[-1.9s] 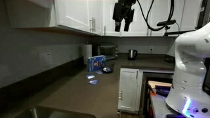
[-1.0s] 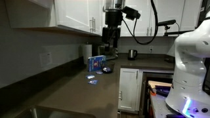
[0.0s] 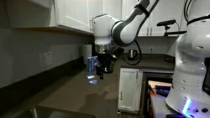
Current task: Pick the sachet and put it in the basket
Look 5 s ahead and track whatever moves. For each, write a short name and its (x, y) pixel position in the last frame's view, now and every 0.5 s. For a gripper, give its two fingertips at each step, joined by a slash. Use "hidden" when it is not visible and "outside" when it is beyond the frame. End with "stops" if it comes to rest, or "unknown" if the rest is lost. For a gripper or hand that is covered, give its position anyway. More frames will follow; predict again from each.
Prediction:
blue sachet: (93, 82) (93, 82) (93, 82) (93, 82) (93, 82) (93, 82) (93, 82) (91, 81) (92, 74) (99, 75) (103, 78)
gripper: (108, 71)/(102, 79) (103, 74)/(96, 81) (98, 75)/(91, 81) (97, 74)/(89, 79) (97, 78)/(90, 82) (95, 81)/(90, 85) (94, 80)/(89, 84) (92, 80)/(90, 82) (93, 74)/(93, 75) (97, 66)/(97, 66) (101, 64)/(99, 65)

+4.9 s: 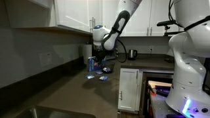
gripper: (101, 63)/(99, 64) (103, 69)/(98, 72) (108, 74)/(101, 79) (108, 77)/(103, 80) (103, 76)/(101, 77) (100, 71)/(99, 72) (106, 70)/(101, 72) (108, 72)/(100, 75) (107, 76)/(102, 78) (105, 77)/(101, 79) (100, 76)/(100, 77)

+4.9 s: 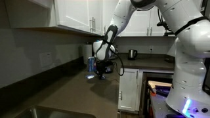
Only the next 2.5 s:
blue sachet: (102, 77) (100, 70) (98, 62) (102, 64) (106, 68) (107, 69)
gripper: (102, 77)/(101, 78) (97, 70)/(97, 70) (98, 61)/(98, 61) (104, 58)/(104, 58) (107, 57)/(103, 58) (105, 56)/(97, 58)

